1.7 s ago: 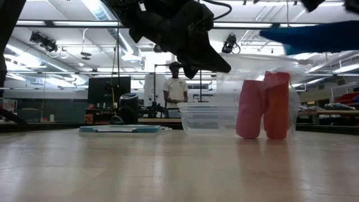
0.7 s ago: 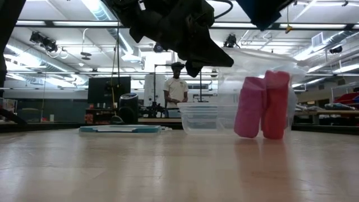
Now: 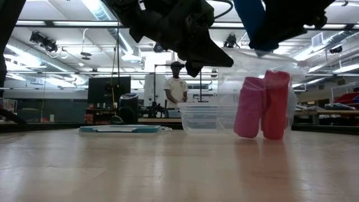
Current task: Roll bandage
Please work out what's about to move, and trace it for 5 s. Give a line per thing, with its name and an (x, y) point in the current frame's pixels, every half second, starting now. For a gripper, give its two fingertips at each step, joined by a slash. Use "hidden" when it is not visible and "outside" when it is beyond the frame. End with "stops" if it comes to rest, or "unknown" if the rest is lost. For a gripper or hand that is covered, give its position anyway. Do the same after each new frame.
blue bandage roll: (254, 20) (248, 21) (243, 23) (238, 26) (244, 27) (242, 28) (302, 59) (334, 87) (337, 109) (339, 130) (353, 133)
clear zip bag: (259, 92) (261, 93) (264, 94) (265, 95) (266, 96) (264, 97) (261, 97) (261, 97) (263, 96) (265, 95) (259, 98)
robot's right gripper: (252, 47)/(259, 48) (232, 55)/(239, 57) (235, 51)/(242, 55) (233, 52)/(240, 57) (259, 69)/(265, 73) (243, 51)/(248, 56) outside outside outside outside outside

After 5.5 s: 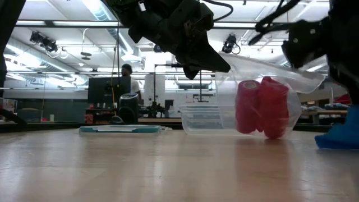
blue bandage roll: (353, 130) (352, 131) (353, 132) (353, 134) (344, 115) (311, 50) (290, 31) (268, 11) (256, 5) (251, 10) (246, 17)
red bandage roll: (274, 108) (274, 107) (274, 107) (273, 108) (275, 107) (277, 101) (281, 102) (284, 103) stops
clear zip bag: (263, 98) (263, 96) (263, 96) (262, 97) (264, 95) (261, 94) (264, 94) (266, 93) stops
robot's right gripper: outside outside outside outside outside (296, 39)/(298, 47) outside/(283, 11) outside outside/(245, 2) outside/(245, 5) (233, 9)/(238, 16)

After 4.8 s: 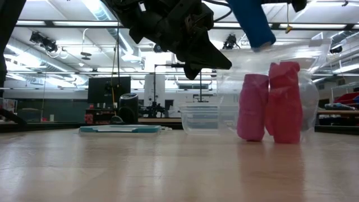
blue bandage roll: (248, 12) (242, 24) (240, 28) (251, 27) (251, 28) (243, 30) (247, 37) (241, 40) (236, 43) (238, 47) (241, 51)
red bandage roll: (285, 103) (282, 105) (280, 105) (278, 105) (277, 105) (279, 105) (281, 106) (276, 106) (272, 106) (273, 105) (275, 105)
clear zip bag: (269, 94) (265, 95) (262, 96) (261, 96) (261, 95) (263, 95) (261, 98) (258, 98) (255, 98) (254, 97) (253, 96)
robot's right gripper: outside/(241, 4) (233, 12)/(238, 16) (231, 19)/(237, 24) (248, 12)/(254, 19) (248, 9)/(254, 14) (239, 20)/(245, 25) (240, 31)/(245, 36) (227, 17)/(232, 23) (229, 34)/(234, 40) (222, 24)/(227, 30) (230, 42)/(234, 49)

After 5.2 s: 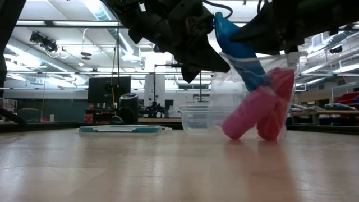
blue bandage roll: (242, 52) (235, 41) (235, 44) (241, 41) (252, 30) (258, 23) (255, 29) (250, 36) stops
pink bandage roll: (250, 112) (250, 110) (247, 110) (241, 107) (238, 94) (238, 86) (235, 91) (230, 99) stops
red bandage roll: (276, 104) (280, 103) (277, 106) (271, 105) (268, 97) (266, 92) (262, 99) (257, 106) stops
clear zip bag: (252, 95) (258, 95) (256, 98) (255, 94) (255, 81) (254, 74) (250, 80) (247, 87) stops
robot's left gripper: (228, 70)/(228, 70) (229, 69)/(229, 69) (228, 70)/(228, 69) (228, 56)/(228, 56) (238, 35)/(238, 35) (239, 34)/(239, 34) (237, 38)/(237, 38) (229, 55)/(229, 55) stops
robot's right gripper: (231, 39)/(235, 47) (230, 22)/(233, 30) (227, 35)/(230, 45) (243, 13)/(244, 27) (270, 23)/(267, 41) (277, 4)/(273, 22) outside/(272, 7) outside outside outside/(243, 10) (246, 11)/(241, 32)

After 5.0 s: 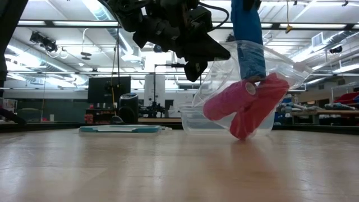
blue bandage roll: (248, 38) (248, 37) (251, 33) (256, 28) (251, 21) (259, 26) (263, 17) (267, 9) (273, 4) (269, 10) (269, 13)
pink bandage roll: (231, 100) (231, 101) (233, 100) (232, 98) (234, 97) (230, 96) (233, 87) (236, 77) (246, 86) (238, 90) (236, 86)
red bandage roll: (259, 106) (259, 106) (260, 106) (260, 103) (262, 102) (257, 102) (260, 91) (263, 79) (275, 82) (266, 91) (264, 88)
clear zip bag: (249, 89) (248, 89) (248, 88) (249, 86) (250, 85) (248, 85) (251, 76) (253, 67) (261, 72) (255, 79) (254, 76)
robot's left gripper: (229, 56)/(229, 56) (230, 54)/(230, 54) (231, 53)/(231, 53) (233, 50)/(233, 50) (233, 49)/(233, 49) (233, 48)/(233, 48) (232, 50)/(232, 50) (240, 35)/(240, 35) (236, 47)/(236, 47) (238, 46)/(238, 46) (239, 43)/(239, 43)
robot's right gripper: (246, 11)/(241, 32) (243, 19)/(241, 31) (248, 23)/(247, 26) (252, 9)/(252, 10) (248, 1)/(248, 2) (257, 2)/(257, 3) (259, 5)/(259, 5) outside outside outside outside

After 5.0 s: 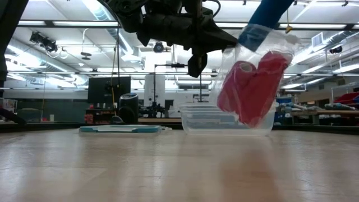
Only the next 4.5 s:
blue bandage roll: (269, 13) (263, 24) (259, 38) (256, 57) (250, 70) (252, 33) (259, 13) (265, 20) (259, 30) (254, 36)
pink bandage roll: (236, 86) (230, 89) (224, 91) (218, 93) (214, 90) (219, 74) (227, 73) (235, 88) (237, 96) (236, 102)
red bandage roll: (264, 88) (254, 94) (244, 100) (235, 106) (229, 102) (247, 86) (262, 84) (272, 96) (272, 101) (261, 109)
clear zip bag: (254, 76) (247, 81) (240, 85) (232, 87) (225, 84) (242, 65) (256, 60) (265, 74) (262, 88) (254, 102)
robot's left gripper: (239, 43)/(239, 43) (239, 42)/(239, 42) (235, 51)/(235, 51) (232, 58)/(232, 58) (234, 56)/(234, 56) (235, 38)/(235, 38) (239, 11)/(239, 11) (249, 38)/(249, 38) (238, 71)/(238, 71) (243, 58)/(243, 58)
robot's right gripper: outside outside (268, 7)/(268, 7) (260, 55)/(260, 55) (246, 77)/(246, 77) (254, 18)/(254, 18) outside outside (245, 3)/(245, 3) (251, 43)/(251, 43)

